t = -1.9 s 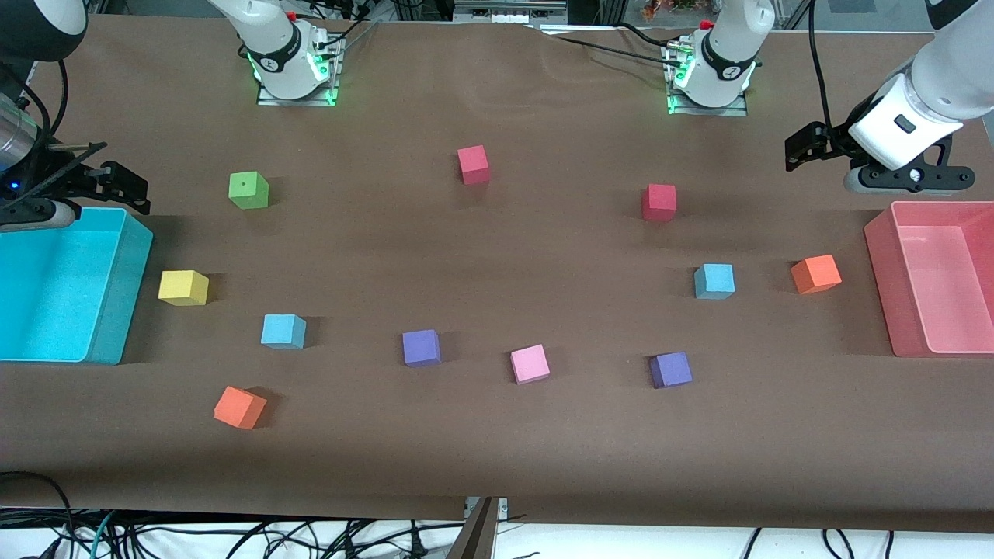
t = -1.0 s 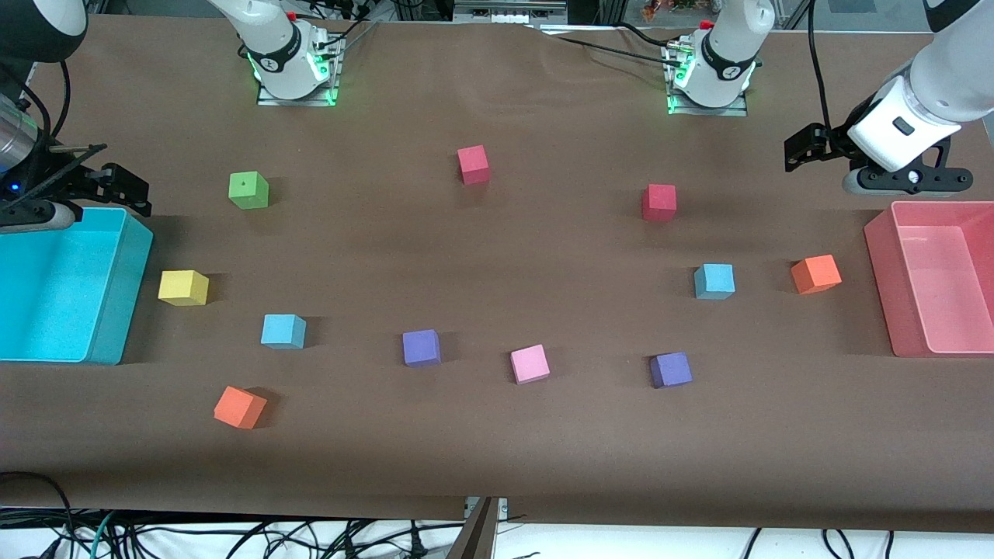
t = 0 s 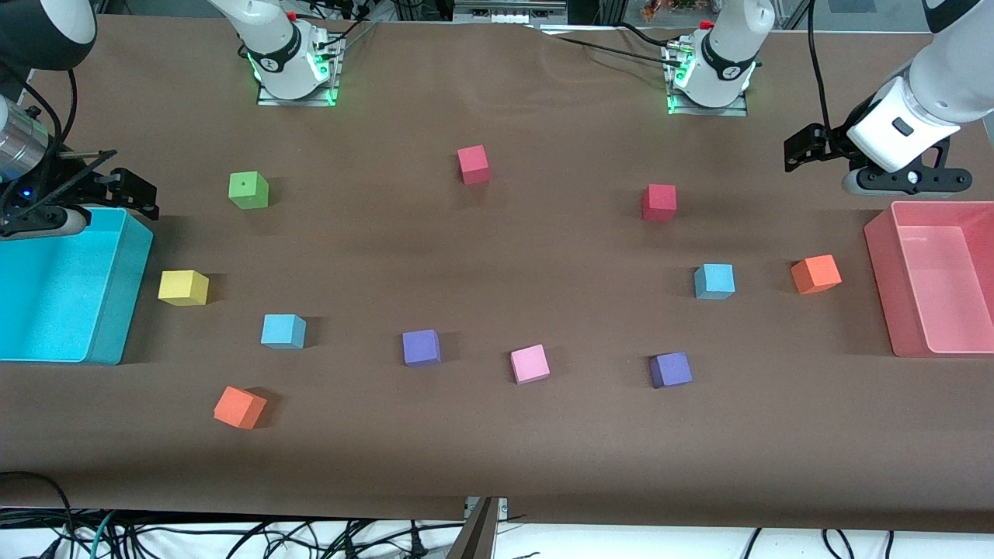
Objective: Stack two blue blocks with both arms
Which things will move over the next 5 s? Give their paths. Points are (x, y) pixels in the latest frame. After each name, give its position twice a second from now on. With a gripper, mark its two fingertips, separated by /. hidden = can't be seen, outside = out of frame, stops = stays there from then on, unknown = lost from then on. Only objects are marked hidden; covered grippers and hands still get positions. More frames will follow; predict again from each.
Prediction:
light blue block: (283, 331) (283, 331) (283, 331) (283, 331) (283, 331) (283, 331) (283, 331) (283, 331) (283, 331) (283, 331) (307, 306)
robot's right gripper: (92, 220)/(154, 215) (94, 221)/(155, 216) (93, 219)/(155, 214) (94, 218)/(155, 213) (95, 217)/(156, 212) (150, 243)/(207, 239) (212, 291)/(261, 287) (241, 324)/(285, 321) (258, 335)/(300, 332) (269, 335)/(296, 333) (287, 306)/(317, 306)

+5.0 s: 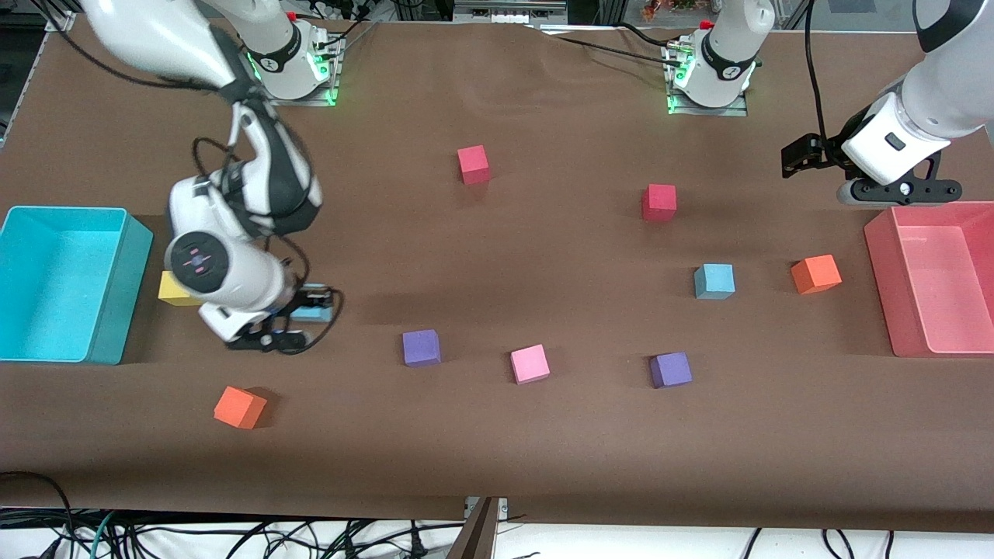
light blue block: (311, 303) (439, 276) (492, 267) stops
robot's left gripper: (786, 172)/(844, 173) (777, 189)/(833, 190) (758, 211)/(810, 212) (735, 242)/(782, 243) (714, 265)/(756, 266) (701, 275)/(742, 276) (702, 279)/(727, 280) (708, 275)/(733, 277) (660, 251)/(689, 252) (556, 243)/(584, 238) (504, 249)/(529, 242)
robot's right gripper: (295, 303)/(325, 303) (422, 261)/(449, 263) (479, 263)/(504, 264) (473, 263)/(511, 264) (467, 273)/(510, 269) (407, 264)/(455, 252) (432, 230)/(473, 204) (447, 249)/(478, 220) (460, 271)/(487, 240) (463, 278)/(486, 245) (465, 278)/(486, 244)

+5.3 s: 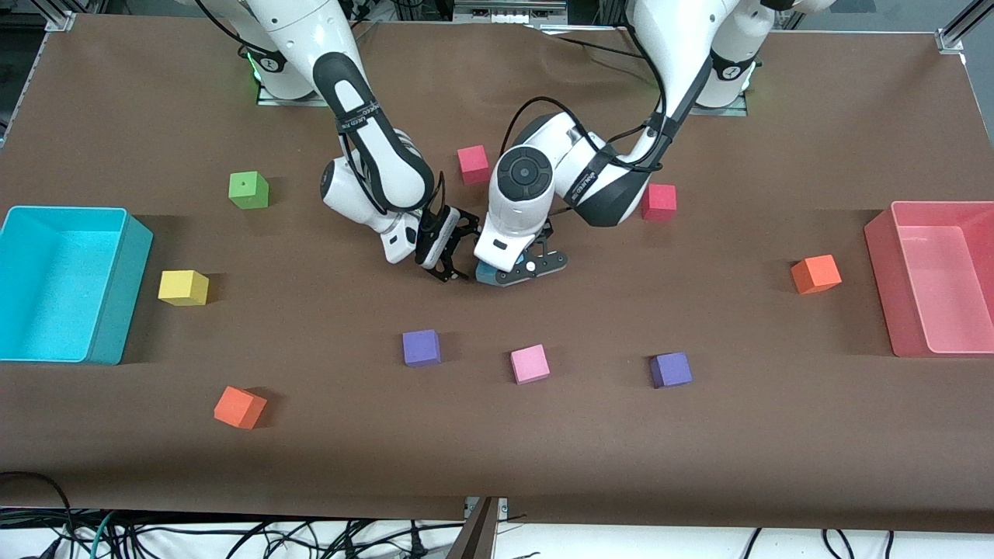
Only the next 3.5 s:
robot's left gripper: (498, 254)/(523, 246) (490, 258)/(515, 250) (483, 258)/(507, 250) (478, 260)/(515, 248) (484, 262)/(526, 248) (588, 245)/(636, 229) (715, 219)/(770, 211) (780, 186)/(840, 186)
robot's right gripper: (467, 275)/(485, 240) (465, 274)/(482, 239) (464, 273)/(480, 237) (464, 273)/(480, 237) (451, 271)/(467, 235) (426, 242)/(445, 207) (392, 220)/(413, 186) (283, 232)/(319, 206)

